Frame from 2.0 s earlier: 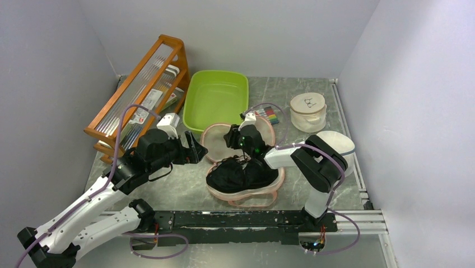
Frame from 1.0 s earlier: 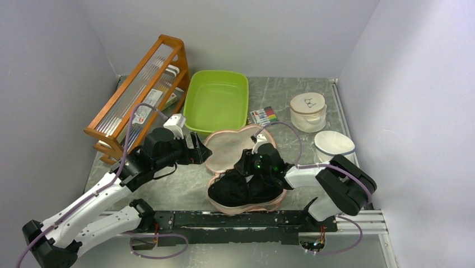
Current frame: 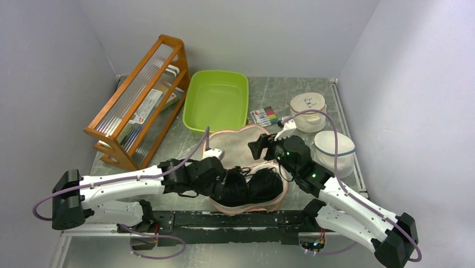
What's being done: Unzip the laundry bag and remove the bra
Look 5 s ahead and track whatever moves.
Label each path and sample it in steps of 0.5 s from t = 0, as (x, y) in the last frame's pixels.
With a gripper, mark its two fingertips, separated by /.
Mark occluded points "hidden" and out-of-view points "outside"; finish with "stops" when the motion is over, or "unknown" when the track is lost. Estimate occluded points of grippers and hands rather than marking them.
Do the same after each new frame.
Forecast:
black bra: (245, 187) (245, 187) (245, 187) (246, 183) (243, 151) (226, 122) (217, 95) (216, 74) (216, 107) (212, 116) (209, 116)
robot's left gripper: (205, 186)/(223, 192) (206, 190)/(223, 193) (212, 190)/(221, 192) (222, 185)/(222, 185) (226, 140)/(226, 140) (217, 109)/(217, 109) (210, 75)/(210, 75) (213, 62)/(213, 62) (213, 97)/(213, 97) (205, 109)/(205, 109) (202, 108)/(208, 108)
robot's right gripper: (249, 143)/(265, 139) (250, 144)/(266, 141) (251, 144)/(267, 141) (254, 142)/(270, 139) (273, 134)/(290, 132) (275, 135)/(293, 134) (275, 136)/(292, 135) (275, 137)/(292, 137) (271, 139)/(288, 137) (266, 139)/(283, 138) (261, 141)/(278, 139)

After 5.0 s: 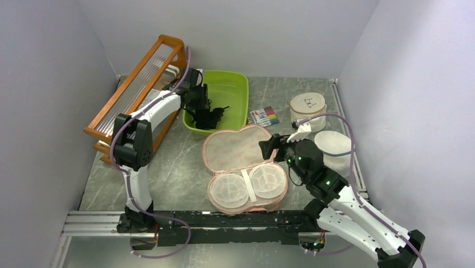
black bra: (209, 116) (212, 118) (212, 118) (213, 117) (221, 115) stops
robot's left gripper: (201, 108)/(210, 108) (189, 108)/(205, 108) (194, 117)/(208, 117) (215, 107)/(215, 107) (235, 106)/(235, 106) (205, 105)/(216, 106) (196, 145)/(212, 145) (201, 155)/(214, 152) (213, 146)/(221, 143) (222, 130)/(222, 130) (228, 132)/(228, 132)
robot's right gripper: (260, 141)/(277, 139) (252, 144)/(268, 142) (252, 143)/(268, 140) (255, 143)/(271, 141) (254, 144)/(270, 142) (254, 144)/(270, 142) (248, 145)/(263, 142) (246, 145)/(261, 142) (247, 145)/(262, 142) stops

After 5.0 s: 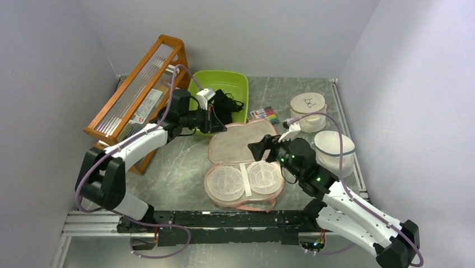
pink patterned laundry bag: (243, 164) (244, 171) (243, 178) (243, 184) (242, 186) (241, 187) (240, 188) stops
robot's left gripper: (227, 130)/(227, 130) (238, 174)/(238, 174) (231, 190)/(231, 190) (225, 192)/(225, 192) (219, 198)/(229, 203) (229, 198)/(233, 199) (218, 205)/(227, 206) (230, 196)/(236, 197) (233, 211)/(238, 211) (227, 161)/(239, 166) (168, 69)/(191, 74)
robot's right gripper: (249, 144)/(264, 141) (267, 136)/(282, 135) (267, 137)/(283, 136) (264, 138)/(280, 137) (254, 147)/(270, 145) (249, 174)/(260, 174) (256, 178)/(265, 182) (250, 175)/(261, 176) (250, 169)/(262, 169) (259, 147)/(275, 146) (283, 102)/(311, 101)

